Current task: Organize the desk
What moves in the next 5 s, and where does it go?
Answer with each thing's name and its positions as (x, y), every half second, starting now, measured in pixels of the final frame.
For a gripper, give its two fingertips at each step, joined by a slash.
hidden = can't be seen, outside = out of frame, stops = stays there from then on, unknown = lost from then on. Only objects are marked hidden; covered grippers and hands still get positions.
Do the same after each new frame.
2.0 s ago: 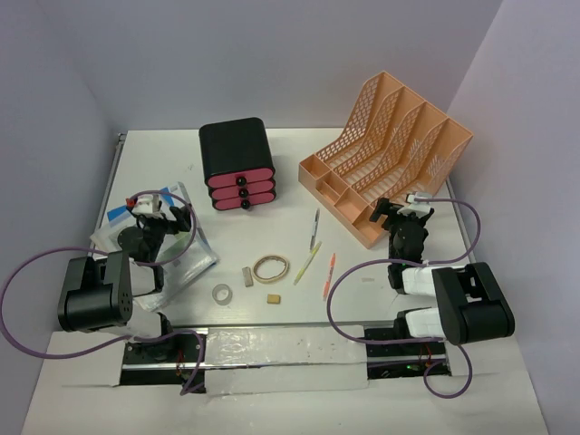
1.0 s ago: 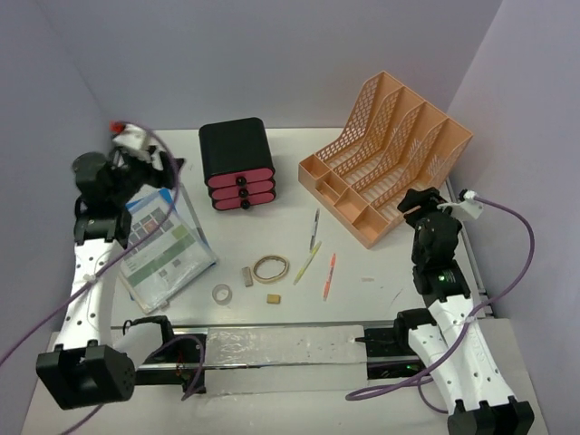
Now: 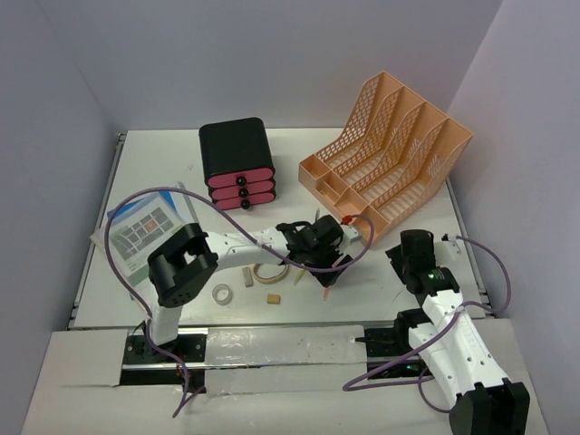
orange highlighter pen: (329, 276) (329, 276) (332, 276) (324, 278) (308, 257) (287, 240) (278, 237) (274, 233) (268, 224) (260, 213) (259, 214)
clear pen cap: (368, 279) (368, 279) (368, 279) (368, 279) (368, 279) (368, 279) (368, 279) hidden hidden hidden (313, 154)
robot's left gripper: (319, 266)/(334, 283) (327, 270)/(338, 283) (338, 272)/(339, 273) (332, 276)/(332, 276) (323, 251)/(323, 251) (291, 231)/(291, 231) (285, 234)/(285, 234) (283, 230)/(283, 230) (273, 221)/(273, 221) (263, 191)/(263, 191) (264, 209)/(264, 209)
robot's right gripper: (392, 252)/(400, 266) (395, 249)/(403, 263) (396, 250)/(404, 263) (389, 251)/(399, 264) (377, 264)/(383, 274) (369, 269)/(375, 278) (364, 273)/(370, 281) (364, 275)/(364, 275) (344, 253)/(344, 253) (336, 180)/(336, 180) (311, 151)/(311, 151)

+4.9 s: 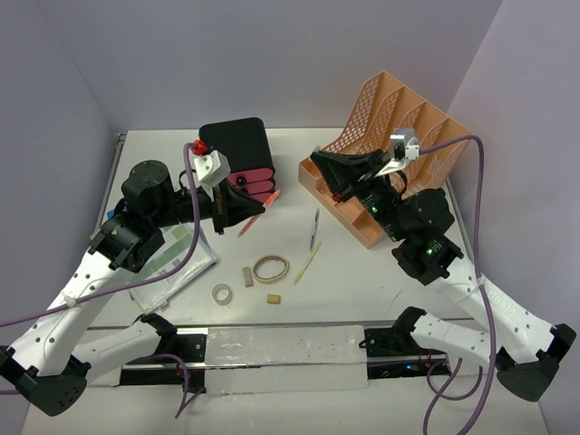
clear pen cap: (315, 151) (299, 170) (290, 177) (279, 182) (281, 182) (282, 182) (279, 182) (281, 183) (281, 183) (274, 186) (272, 186)
robot's right gripper: (314, 151)/(314, 151) (296, 172)/(296, 172) (287, 176)/(287, 176) (277, 180)/(277, 180) (279, 181)/(279, 181) (282, 181)/(282, 181) (277, 181)/(277, 181) (279, 182)/(279, 182) (280, 183)/(280, 183) (273, 185)/(273, 185) (260, 196)/(263, 190)

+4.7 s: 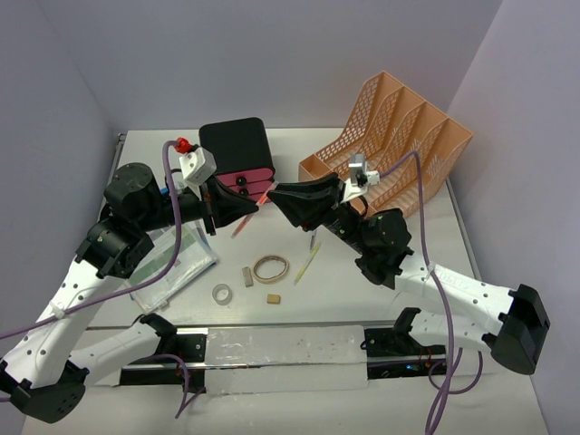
orange highlighter pen: (253, 211) (255, 209) (256, 208) (254, 206) (252, 205) (252, 205) (250, 204) (247, 207) (242, 217) (240, 221) (237, 225)
clear pen cap: (272, 188) (272, 185) (272, 184) (269, 182) (267, 180) (265, 180) (264, 180) (262, 179) hidden hidden hidden
robot's left gripper: (258, 205)/(258, 205) (258, 203)/(258, 203) (257, 196)/(264, 211) (265, 207)/(265, 207) (263, 203)/(263, 203) (263, 203)/(263, 204) (262, 203)/(262, 203) (257, 204)/(257, 205) (248, 215)/(248, 215) (244, 219)/(245, 220) (243, 224)/(243, 224)
robot's right gripper: (268, 190)/(271, 184) (261, 194)/(261, 194) (260, 196)/(260, 196) (258, 194)/(258, 194) (259, 201)/(271, 183) (258, 171)/(271, 157) (258, 168)/(258, 168) (251, 174)/(251, 174) (248, 189)/(248, 189) (244, 194)/(244, 194) (243, 198)/(243, 198)

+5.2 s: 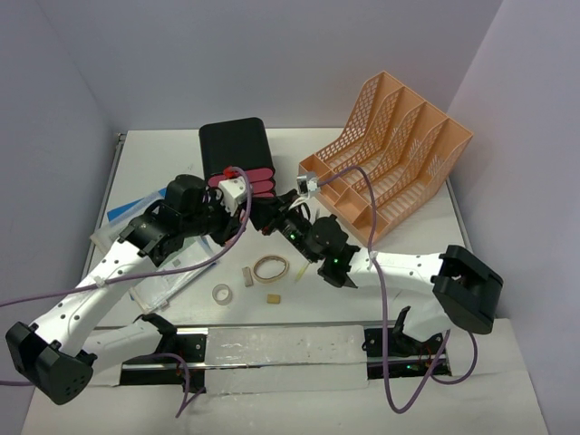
orange highlighter pen: (236, 229) (207, 186) (155, 182) (159, 187) (161, 186) (161, 186) (161, 186) (165, 186) (206, 168) (235, 170) (248, 198)
clear pen cap: hidden hidden (145, 160) (156, 166) (159, 165) (159, 165) (159, 165) (162, 166) (210, 148) (246, 151) (263, 185)
pink drawer with black knob: (238, 167) (238, 167) (238, 167) (238, 167) (238, 167) (238, 167) (242, 186) (244, 192) stops
robot's left gripper: (244, 225)/(244, 225) (219, 182)/(219, 182) (153, 176)/(153, 176) (164, 185)/(165, 185) (168, 185)/(168, 185) (168, 185)/(168, 186) (167, 185)/(168, 185) (172, 185)/(173, 185) (202, 169)/(202, 170) (251, 166)/(252, 166) (241, 179)/(248, 186)
robot's right gripper: (240, 202)/(244, 200) (244, 212)/(256, 205) (231, 177)/(250, 177) (234, 180)/(251, 178) (237, 180)/(248, 178) (237, 182)/(247, 180) (242, 207)/(252, 205) (243, 213)/(254, 210) (237, 214)/(258, 209) (267, 213)/(289, 210) (283, 211)/(306, 209)

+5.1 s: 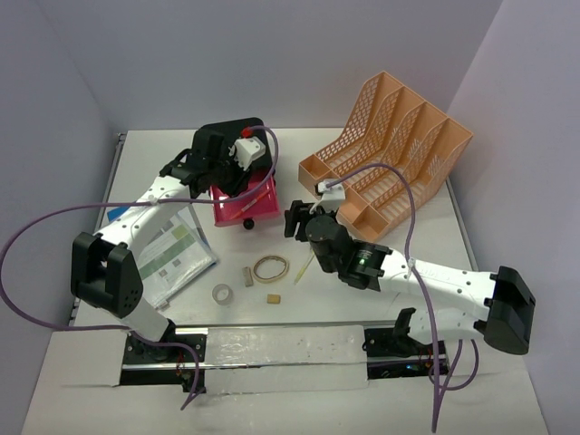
yellow highlighter pen: (307, 263) (307, 263) (307, 263) (308, 264) (313, 266) (309, 250) (256, 183) (242, 192) (245, 204) stops
robot's left gripper: (240, 179)/(247, 188) (235, 177)/(244, 186) (201, 160)/(214, 169) (164, 183)/(180, 190) (162, 182)/(178, 188) (164, 184)/(180, 191) (166, 190)/(182, 196) (166, 194)/(181, 199) stops
robot's right gripper: (287, 211)/(309, 209) (296, 224)/(315, 225) (300, 240)/(316, 242) (308, 258)/(319, 259) (315, 263)/(317, 263) (317, 246)/(318, 246) (253, 172)/(254, 172) (236, 181)/(246, 186) (256, 174)/(268, 177) (300, 225)/(313, 227) (306, 227)/(316, 228)

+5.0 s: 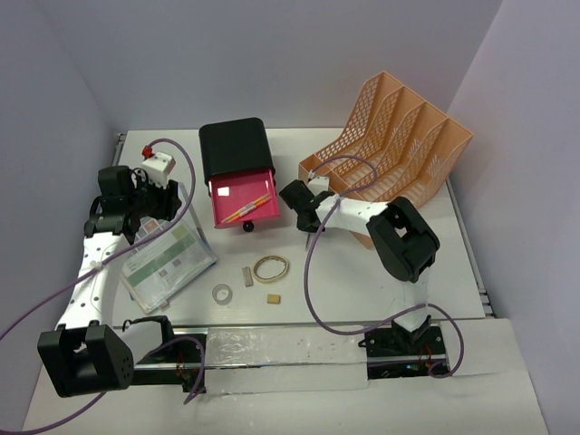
yellow highlighter pen: (246, 208) (246, 208) (246, 208) (246, 208) (246, 208) (246, 209) (246, 209) (246, 209) (246, 206) (246, 196) hidden
blue and white pen: (311, 229) (317, 228) (267, 193) (245, 186) (237, 202) (241, 207) (242, 208) (242, 208) (243, 204) (242, 194) hidden
pink drawer with black knob: (245, 198) (245, 198) (245, 198) (245, 198) (245, 198) (245, 198) (245, 198) (245, 198) (246, 195) (244, 186) (240, 168)
robot's left gripper: (166, 196)/(181, 202) (165, 200)/(181, 206) (163, 221)/(179, 226) stops
robot's right gripper: (310, 226)/(315, 227) (318, 228)/(318, 228) (266, 187)/(266, 187) (245, 183)/(245, 183) (235, 180)/(245, 186) (255, 198)/(263, 201) (235, 230)/(253, 229) (244, 230)/(258, 229) (247, 225)/(257, 224) (246, 213)/(256, 212) (242, 191)/(252, 191)

